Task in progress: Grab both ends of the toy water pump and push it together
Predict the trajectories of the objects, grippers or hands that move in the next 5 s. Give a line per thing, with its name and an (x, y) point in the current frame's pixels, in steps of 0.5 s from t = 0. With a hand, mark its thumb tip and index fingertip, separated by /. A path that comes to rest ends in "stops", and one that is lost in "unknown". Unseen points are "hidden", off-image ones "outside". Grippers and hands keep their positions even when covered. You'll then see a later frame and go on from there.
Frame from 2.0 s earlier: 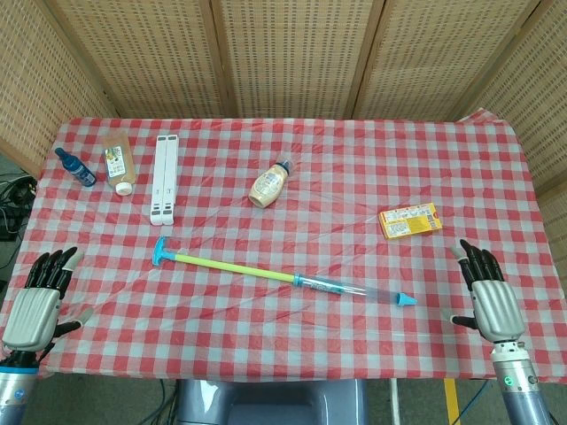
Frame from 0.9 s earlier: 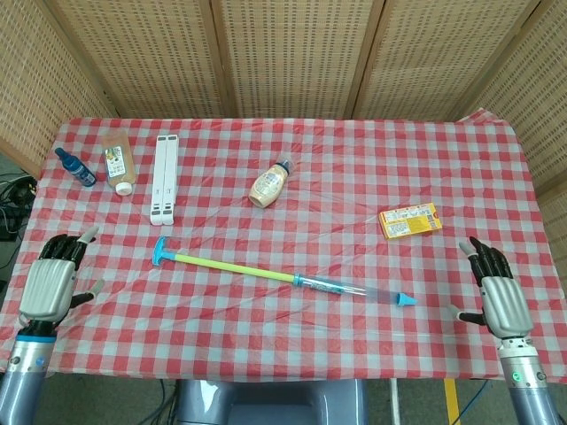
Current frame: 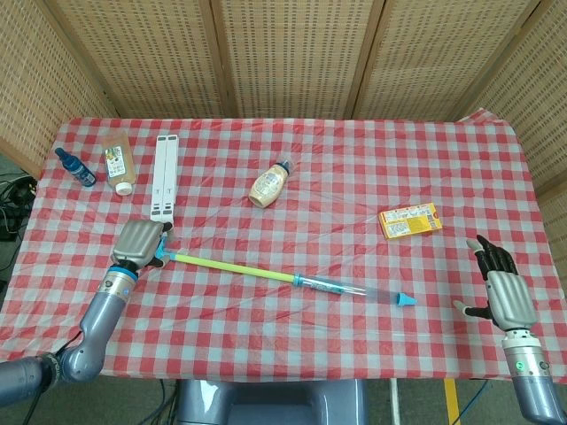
toy water pump: (284, 277) (284, 277) (284, 277) (284, 277) (284, 277) (285, 278) (288, 268) (293, 247) (295, 242) (291, 245) (291, 246)
left robot hand: (168, 256)/(172, 239) (174, 263)/(179, 248) (176, 264)/(180, 249) (178, 264)/(181, 251) (179, 264)/(182, 253) (179, 264)/(182, 254) (176, 259)/(179, 249) (168, 247)/(172, 237) (166, 244)/(168, 233) (163, 246)/(165, 236) (163, 248)/(165, 238)
right robot hand: (455, 302)/(468, 241) (454, 302)/(468, 241) (453, 303)/(467, 242) (453, 305)/(466, 244) (452, 305)/(465, 244) (451, 305)/(464, 244) (451, 305)/(463, 243) (448, 289)/(458, 233) (437, 269)/(442, 225) (423, 270)/(426, 233) (414, 269)/(416, 241)

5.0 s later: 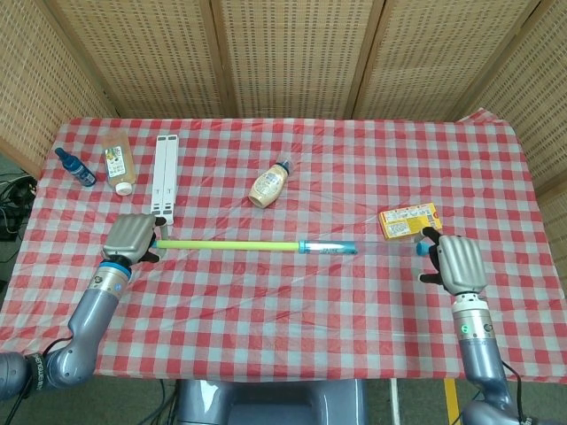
toy water pump: (291, 246) (291, 248) (289, 248) (289, 249) (292, 251) (295, 255) (295, 256) (296, 257) (298, 259) (299, 259) (293, 242)
left robot hand: (163, 248)/(165, 238) (162, 248)/(164, 238) (161, 249)/(163, 239) (160, 250)/(163, 240) (174, 254)/(178, 245) (199, 254)/(202, 244) (211, 253)/(213, 243) (222, 254)/(224, 244) (227, 257)/(230, 247) (229, 258)/(233, 248) (221, 260)/(228, 218)
right robot hand: (414, 269)/(415, 242) (413, 267)/(416, 243) (414, 263)/(418, 246) (414, 260)/(419, 246) (404, 260)/(408, 245) (386, 266)/(388, 251) (374, 268)/(376, 254) (369, 270)/(369, 256) (367, 271)/(367, 257) (366, 272)/(366, 258) (377, 281)/(373, 233)

